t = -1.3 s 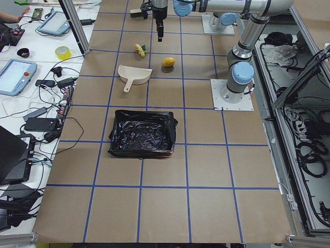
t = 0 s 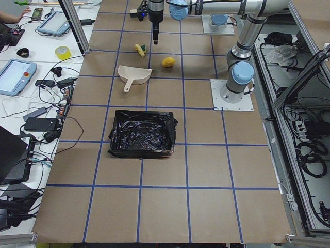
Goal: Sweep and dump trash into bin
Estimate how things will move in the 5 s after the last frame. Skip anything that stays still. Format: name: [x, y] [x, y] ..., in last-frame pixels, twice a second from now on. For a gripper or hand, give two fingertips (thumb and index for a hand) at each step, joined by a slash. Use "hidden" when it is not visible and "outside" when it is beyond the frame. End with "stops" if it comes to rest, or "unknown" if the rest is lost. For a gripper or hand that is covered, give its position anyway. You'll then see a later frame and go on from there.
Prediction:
hand brush with black bristles: [143, 12] [143, 12] [143, 12] [142, 11] [143, 15] [144, 19] [145, 24] [147, 33] [147, 40] [145, 47] [144, 52]
pale yellow curved food piece: [139, 50] [139, 50] [139, 50] [139, 50] hidden hidden hidden hidden hidden [136, 60] hidden
robot's left gripper: [156, 45]/[156, 35] [141, 50]/[149, 43] [131, 61]/[143, 56] [122, 72]/[137, 72] [121, 80]/[135, 81] [122, 83]/[136, 83] [123, 85]/[135, 85] [127, 87]/[133, 87] stops
robot's right gripper: outside [153, 7]/[149, 2] [158, 11]/[154, 6] [157, 9]/[155, 7] [155, 7]/[154, 5] [156, 19]/[156, 17] [161, 28]/[162, 26] [165, 37]/[166, 34] [163, 43]/[163, 40] [160, 50]/[160, 48] [155, 62]/[155, 60]

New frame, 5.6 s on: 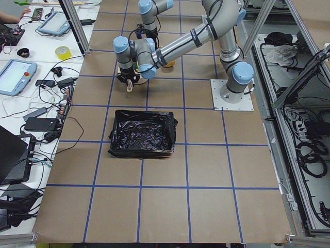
beige dustpan: [135, 75] [137, 78] [145, 77] [154, 76] [158, 76] [161, 75] stops
hand brush with black bristles: [144, 51] [150, 37] [163, 38] [174, 41] [173, 41] [173, 41] [173, 42] [173, 42] [173, 44] [172, 47] [172, 52]
yellow and green sponge: [139, 68] hidden hidden hidden [165, 64] stops
human hand: [24, 15]/[30, 9] [24, 15]/[30, 9] [28, 13]/[35, 8] [32, 12]/[39, 7] [31, 12]/[38, 7] [31, 11]/[37, 7] [31, 11]/[37, 8] [30, 11]/[36, 8] stops
robot's left gripper: [129, 86]/[134, 86] [133, 89]/[138, 89] [141, 88]/[146, 88] [151, 86]/[156, 86] [156, 86]/[161, 86] stops
robot's right gripper: [157, 53]/[156, 50] [168, 34]/[168, 31] [182, 37]/[181, 35] [185, 41]/[185, 38] [185, 41]/[184, 38] [185, 41]/[184, 38] [184, 41]/[184, 39] [184, 41]/[184, 39] [184, 41]/[184, 39] [185, 46]/[185, 43] [187, 54]/[187, 52]

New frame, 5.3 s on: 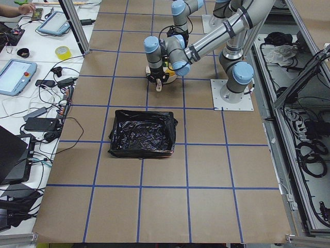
beige dustpan: [161, 75] [161, 75] [161, 75] [161, 75] [161, 75] [160, 75] [155, 76] [148, 77] [144, 87] [146, 108] [151, 132]
hand brush with black bristles: [172, 56] [169, 52] [167, 48] [165, 43] [154, 34] [144, 21] [141, 12] [140, 4] [142, 8] [143, 10] [143, 11]
pale yellow curved food piece: hidden hidden hidden hidden hidden [150, 73] [145, 74] [138, 76] [136, 87] [138, 108] [144, 132]
yellow and green sponge: [166, 67] [166, 67] [166, 67] [166, 67] [166, 67] [164, 68] hidden hidden [142, 80] [145, 95] [150, 118]
orange-yellow potato-shaped item: [169, 72] [165, 70] [164, 70] [164, 70] [163, 70] [161, 71] hidden hidden [143, 88] [147, 103] [153, 125]
robot's left gripper: [158, 86]/[163, 85] [158, 86]/[163, 85] [158, 85]/[162, 85] [158, 86]/[163, 86] [158, 86]/[163, 86] [157, 87]/[162, 87] [156, 90]/[161, 89] [151, 91]/[156, 90] [153, 100]/[158, 97] [163, 121]/[168, 117] [168, 142]/[174, 139]
robot's right gripper: [186, 58]/[186, 55] [185, 57]/[185, 54] [184, 49]/[185, 47] [180, 48]/[180, 47] [173, 38]/[173, 36] [158, 20]/[158, 18] [154, 4]/[154, 3] [154, 5]/[154, 3] [156, 9]/[156, 7] [156, 10]/[156, 8] [153, 7]/[153, 1]

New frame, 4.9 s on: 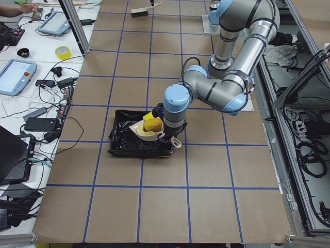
beige dustpan: [151, 131] [153, 134] [156, 137] [153, 140] [148, 133] [142, 109] [138, 95] [134, 88] [131, 81] [130, 77] [130, 77]
pale yellow curved food piece: [144, 132] [142, 132] [141, 132] [132, 132] [125, 132] stops
yellow and green sponge: [150, 118] hidden hidden hidden [154, 132] stops
robot's left gripper: [168, 140]/[174, 136] [167, 150]/[173, 146] [158, 148]/[166, 147] [142, 144]/[149, 145] [136, 137]/[143, 138] [126, 109]/[132, 111] [122, 87]/[128, 89] [124, 83]/[129, 84] [122, 88]/[127, 89] stops
robot's right gripper: [153, 8]/[154, 3] [152, 1]/outside outside stops

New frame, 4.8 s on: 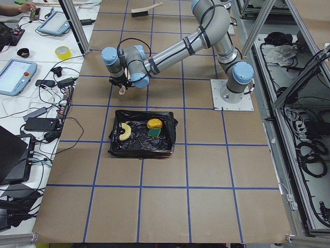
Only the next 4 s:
human hand: [30, 11]/[36, 10] [30, 12]/[35, 10] [30, 12]/[34, 11] [26, 15]/[30, 13] [18, 20]/[22, 17] [16, 24]/[20, 22] [14, 28]/[18, 26] stops
robot's left gripper: [122, 88]/[127, 88] [122, 86]/[128, 87] [121, 80]/[132, 81] [130, 61]/[142, 59] [141, 46]/[154, 40] [151, 44]/[160, 34] [154, 47]/[158, 38] [157, 43]/[158, 33] [157, 43]/[158, 32]

